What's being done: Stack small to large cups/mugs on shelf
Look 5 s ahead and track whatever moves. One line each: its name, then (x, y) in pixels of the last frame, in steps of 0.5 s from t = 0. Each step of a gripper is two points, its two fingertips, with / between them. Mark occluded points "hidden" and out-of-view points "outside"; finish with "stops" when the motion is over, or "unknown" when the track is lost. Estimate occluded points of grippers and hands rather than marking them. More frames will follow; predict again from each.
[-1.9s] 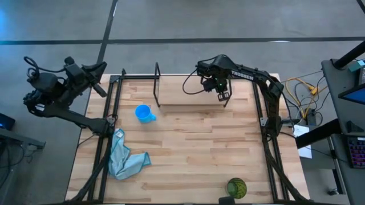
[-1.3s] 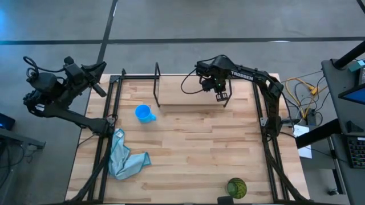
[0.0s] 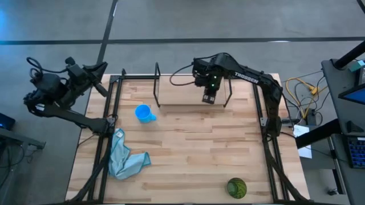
robot's left gripper: (115, 65)/(115, 66) (119, 68)/(119, 68) (120, 73)/(120, 74) (126, 84)/(127, 84) (131, 86)/(132, 86) (128, 85)/(129, 86) (138, 105)/(138, 105) (144, 118)/(144, 119) (147, 117)/(147, 117) (142, 115)/(143, 117) (145, 117)/(146, 120)
robot's right gripper: (208, 96)/(209, 95) (188, 99)/(189, 98) (167, 103)/(167, 101) (158, 107)/(157, 106) (152, 105)/(151, 103) (176, 101)/(176, 100) (199, 106)/(199, 105) (206, 99)/(205, 98) (204, 102)/(204, 101) stops

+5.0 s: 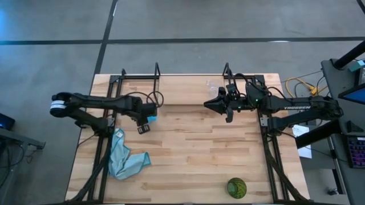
blue mug: (144, 114) (147, 113) (158, 110) (178, 97) (186, 89) (191, 89) stops
robot's left gripper: (145, 117)/(146, 120) (146, 119)/(147, 120) (156, 117)/(156, 117) (178, 100)/(178, 100) (185, 92)/(185, 92) (189, 91)/(189, 91) (190, 90)/(190, 90) (190, 91)/(190, 91) (191, 90)/(192, 92) (191, 93)/(192, 94) (177, 84)/(177, 87)
robot's right gripper: (204, 105)/(204, 103) (204, 105)/(204, 103) (204, 105)/(204, 103) (204, 104)/(204, 103) (205, 101)/(205, 100) (205, 101)/(205, 100) (205, 101)/(205, 100) (205, 101)/(205, 100) (205, 101)/(205, 100) (205, 101)/(205, 101) (210, 118)/(209, 117)

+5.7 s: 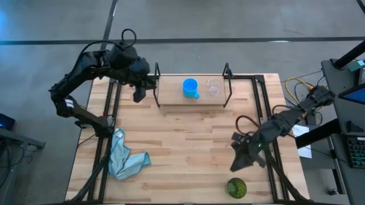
green textured tumbler: (236, 188) (236, 188) (236, 188) (236, 188) (236, 188) (236, 188) (236, 188) (236, 188) (235, 187) (234, 187) (229, 185)
robot's left gripper: (156, 84)/(157, 86) (151, 89)/(151, 91) (149, 90)/(149, 92) (149, 89)/(149, 91) (149, 92)/(150, 94) stops
robot's right gripper: (231, 171)/(231, 171) (225, 196)/(225, 196) outside outside (219, 174)/(219, 172) (230, 173)/(230, 170) (236, 182)/(236, 179) (234, 180)/(235, 178) (233, 180)/(234, 178) stops

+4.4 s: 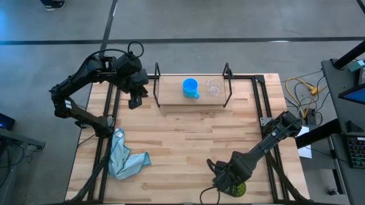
green textured tumbler: (235, 187) (231, 187) (219, 179) (197, 133) (178, 95) (174, 87) (174, 83) (177, 83) (176, 83) (174, 84) (173, 85)
robot's left gripper: (148, 93)/(148, 95) (148, 93)/(148, 95) (148, 93)/(148, 95) (148, 93)/(149, 95) (148, 93)/(149, 95) (149, 89)/(150, 92) (157, 75)/(158, 77) (162, 72)/(164, 74) (163, 77)/(164, 79) (164, 81)/(165, 82) (164, 83)/(165, 84)
robot's right gripper: (233, 179)/(234, 177) (233, 178)/(233, 178) (220, 171)/(220, 171) (193, 126)/(193, 126) (186, 86)/(186, 86) (184, 78)/(184, 78) (182, 80)/(182, 80) (184, 75)/(184, 75) (182, 75)/(182, 75) (180, 77)/(180, 77) (178, 80)/(178, 80)

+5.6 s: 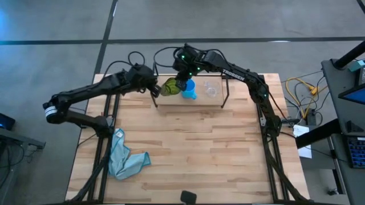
robot's left gripper: (156, 79)/(158, 80) (152, 72)/(154, 73) (153, 73)/(155, 74) (159, 77)/(161, 79) (160, 74)/(162, 75) (160, 74)/(162, 75) (160, 74)/(162, 75) (161, 75)/(162, 76) (161, 75)/(162, 77) (161, 76)/(163, 78) (164, 81)/(164, 81)
robot's right gripper: (175, 79)/(175, 79) (175, 78)/(175, 78) (180, 80)/(180, 80) (177, 79)/(177, 79) (178, 79)/(178, 79) (179, 80)/(179, 80) (179, 80)/(179, 80) (177, 79)/(178, 77) (172, 78)/(174, 76) (171, 79)/(172, 77) (170, 88)/(170, 88)

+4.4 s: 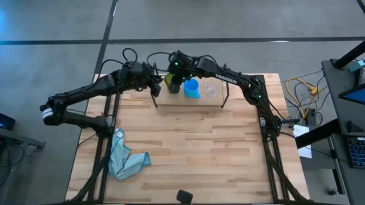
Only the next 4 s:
robot's left gripper: (161, 76)/(163, 78) (163, 79)/(163, 80) (148, 79)/(148, 79) (124, 81)/(124, 81) (125, 83)/(125, 83) (128, 89)/(128, 89) (123, 93)/(123, 93) (129, 94)/(129, 94) (138, 97)/(138, 97)
robot's right gripper: (171, 81)/(172, 79) (170, 85)/(170, 85) (185, 94)/(185, 94) (197, 88)/(197, 88) (200, 92)/(200, 92) (211, 102)/(211, 102) (227, 104)/(227, 104) (236, 106)/(236, 106) (236, 109)/(236, 109)

